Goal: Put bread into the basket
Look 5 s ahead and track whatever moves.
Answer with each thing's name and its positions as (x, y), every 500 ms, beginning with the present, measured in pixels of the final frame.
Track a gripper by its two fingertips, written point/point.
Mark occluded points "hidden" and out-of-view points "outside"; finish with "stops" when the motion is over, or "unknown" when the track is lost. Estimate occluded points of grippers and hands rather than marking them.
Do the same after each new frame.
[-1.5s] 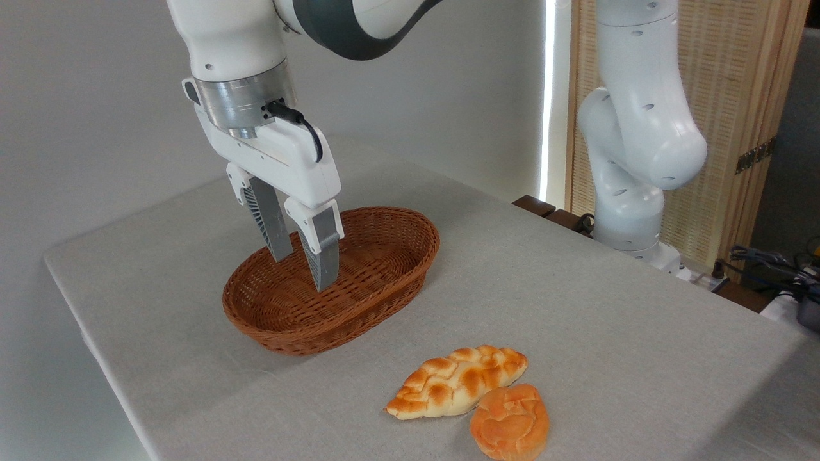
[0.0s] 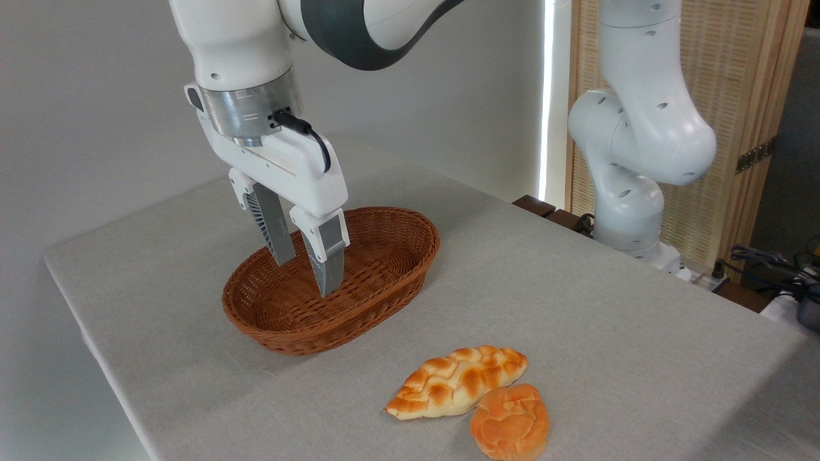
long braided bread: (457, 382) (457, 382) (457, 382) (457, 382) (457, 382) (457, 381) (456, 381) (443, 376) (418, 361) (375, 319) (329, 269)
robot gripper: (284, 264)/(329, 295) (307, 267)/(350, 297) (329, 270)/(371, 300) (382, 311)/(424, 348) (412, 338)/(450, 380) (424, 350)/(454, 387) (431, 359)/(454, 387) (424, 357)/(441, 380) (402, 340)/(418, 362) (363, 297)/(378, 317) (316, 244)/(333, 262)

